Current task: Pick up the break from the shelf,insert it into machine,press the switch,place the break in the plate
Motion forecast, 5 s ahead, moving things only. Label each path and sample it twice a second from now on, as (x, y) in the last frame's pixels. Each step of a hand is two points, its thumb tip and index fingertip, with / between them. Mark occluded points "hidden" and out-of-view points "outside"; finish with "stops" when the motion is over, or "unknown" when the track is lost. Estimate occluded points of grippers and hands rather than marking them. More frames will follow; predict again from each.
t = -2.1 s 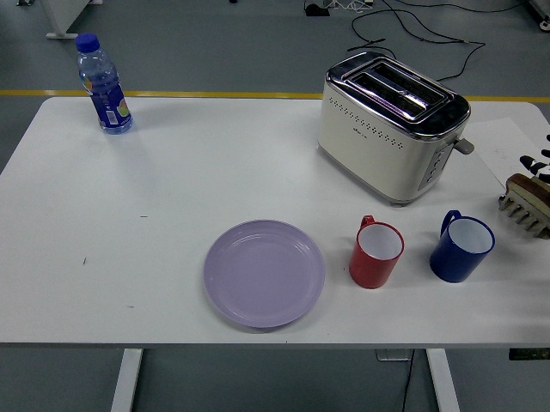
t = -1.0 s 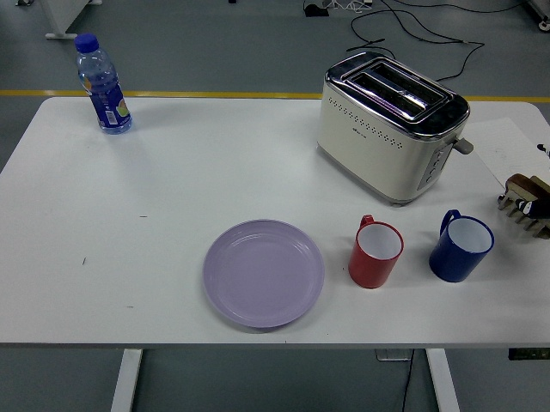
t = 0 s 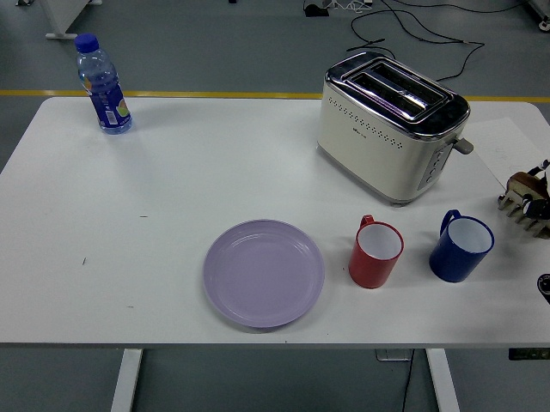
slice of bread: (531, 203) (534, 198) (548, 126) (530, 45) (470, 14) (420, 38) (404, 57) (399, 70) (392, 86) (387, 94) (385, 97)
five-fingered robot hand: (526, 196)/(529, 173) (535, 182)/(541, 167) (548, 106)/(548, 92) (537, 27)/(540, 20) (487, 0)/(492, 0) (433, 13)/(439, 6) (414, 30)/(419, 16) (406, 47)/(410, 29) (394, 65)/(404, 25) (413, 60)/(431, 17) (455, 43)/(480, 16)

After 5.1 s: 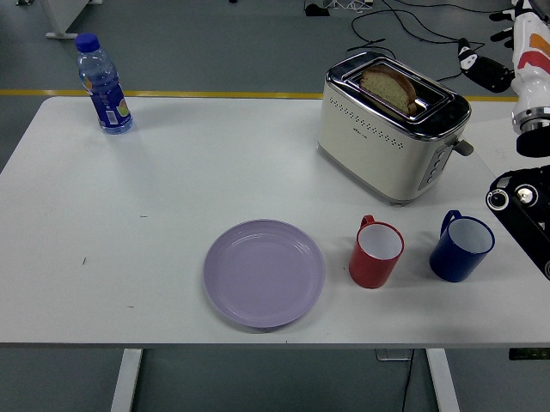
slice of bread: (384, 98) (384, 98) (384, 98) (384, 98) (383, 100) (382, 105) (382, 109) (383, 104) (384, 97) stops
grey toaster lever: (463, 148) (463, 148) (463, 148) (463, 148) (461, 151) (459, 155) (457, 159) (460, 153) (464, 147) stops
five-fingered robot hand: (463, 39)/(490, 16) (479, 98)/(495, 79) (474, 142)/(487, 120) (466, 159)/(476, 140) (458, 167)/(468, 148) (451, 171)/(460, 153) (450, 174)/(460, 156) (479, 169)/(493, 151) (497, 131)/(526, 103) (452, 83)/(491, 43) (378, 65)/(402, 22)

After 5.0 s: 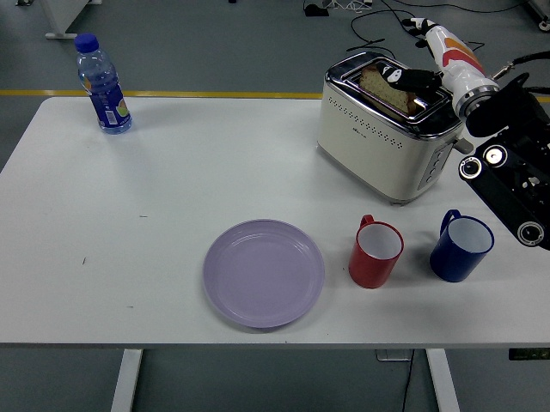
slice of bread: (384, 97) (384, 97) (384, 97) (385, 97) (391, 92) (415, 57) (427, 14) (362, 42) (298, 130) (260, 230) (261, 255)
five-fingered robot hand: (378, 65)/(402, 22) (363, 87)/(383, 46) (364, 93)/(378, 59) (375, 88)/(383, 64) (386, 78)/(391, 59) (417, 33)/(422, 22) (441, 2)/(446, 0) (380, 19)/(387, 8) (312, 93)/(320, 74) (271, 196)/(277, 177) (271, 222)/(277, 205)

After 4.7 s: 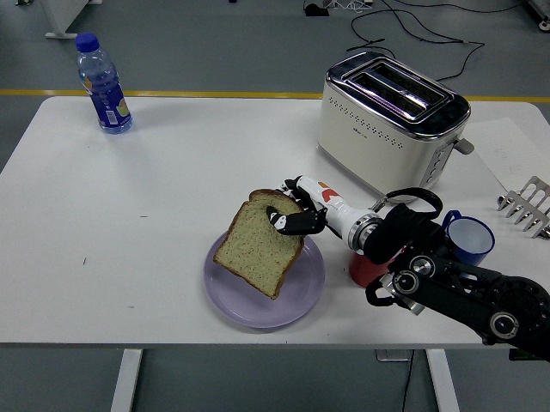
slice of bread: (260, 243) (262, 264) (257, 263) (256, 268) (259, 273) stops
five-fingered robot hand: (270, 209)/(276, 191) (272, 231)/(278, 214) (263, 231)/(266, 214) (252, 239)/(251, 208) (244, 197)/(240, 148) (249, 91)/(229, 24) outside outside outside outside outside

